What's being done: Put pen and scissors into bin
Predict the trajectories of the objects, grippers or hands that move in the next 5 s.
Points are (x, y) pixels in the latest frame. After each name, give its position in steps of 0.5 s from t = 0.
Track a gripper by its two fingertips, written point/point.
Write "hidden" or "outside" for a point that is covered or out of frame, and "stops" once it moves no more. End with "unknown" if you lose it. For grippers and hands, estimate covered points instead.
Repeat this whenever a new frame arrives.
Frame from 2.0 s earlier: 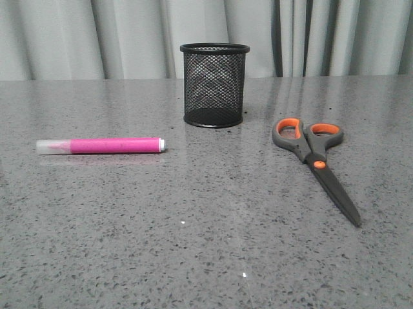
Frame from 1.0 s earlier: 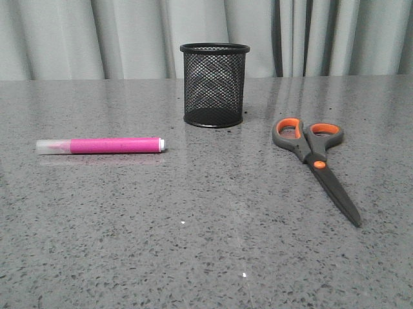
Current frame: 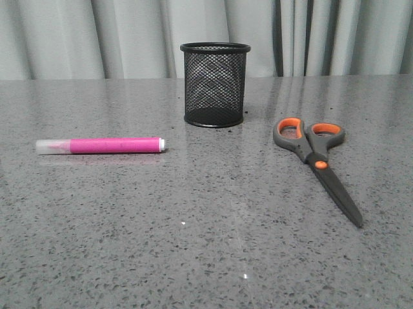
pink pen: (101, 146) (101, 146) (101, 146) (101, 146) (101, 146) hidden hidden hidden (224, 22) (219, 53) (217, 71)
robot's left gripper: outside outside outside (75, 88)/(76, 98) (127, 132)/(123, 149) (128, 147)/(124, 159) (153, 66)/(154, 69) outside (251, 9)/(256, 9) (251, 23)/(267, 25) outside

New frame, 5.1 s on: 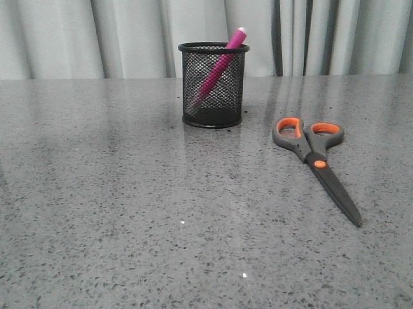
grey and orange scissors: (317, 162) (317, 162) (317, 162) (317, 162) (313, 159) (307, 154) (269, 74) (235, 5) (221, 9) (220, 23) (218, 38)
robot's right gripper: outside outside (371, 89)/outside (300, 143)/(350, 134) (283, 157)/(330, 147) (290, 152)/(308, 149) outside outside outside (206, 23)/(219, 25) (203, 23)/(217, 24)

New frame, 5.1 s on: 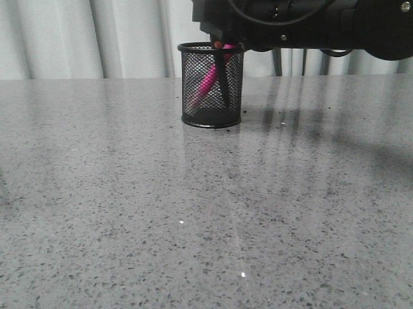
grey and orange scissors: (217, 41) (206, 57) stops
robot's right gripper: (201, 23)/(217, 24) outside outside outside stops

